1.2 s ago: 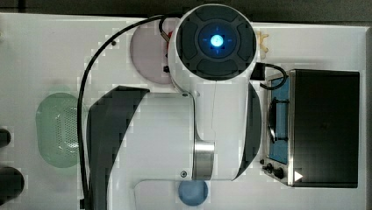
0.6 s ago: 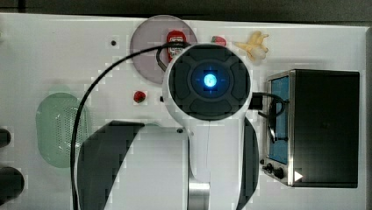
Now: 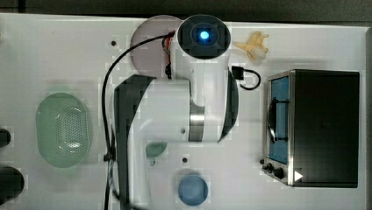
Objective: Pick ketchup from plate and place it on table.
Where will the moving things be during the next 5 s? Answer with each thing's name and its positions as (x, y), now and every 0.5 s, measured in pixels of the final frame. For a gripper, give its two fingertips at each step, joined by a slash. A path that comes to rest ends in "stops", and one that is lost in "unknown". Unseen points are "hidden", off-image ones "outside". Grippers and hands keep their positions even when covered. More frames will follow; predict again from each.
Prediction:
red ketchup bottle: (177, 49) hidden hidden hidden hidden hidden hidden hidden hidden (197, 117) hidden
gripper: (201, 105)/(178, 82) (197, 94)/(174, 77) (193, 74)/(168, 66) (192, 73)/(169, 69) (192, 64)/(169, 62) (188, 54)/(171, 53) (186, 52)/(169, 50) (190, 59)/(171, 57) (210, 72)/(185, 68) (216, 112)/(196, 106) (208, 133)/(191, 127)

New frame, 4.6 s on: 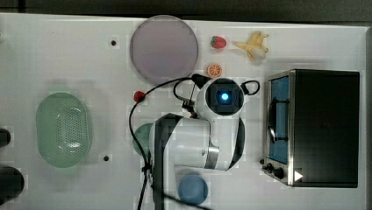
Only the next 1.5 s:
red ketchup bottle: (197, 117) hidden (188, 128) (188, 128)
gripper: (214, 115)/(196, 109) (207, 134)/(190, 129) (210, 121)/(187, 114) (212, 111)/(187, 98)

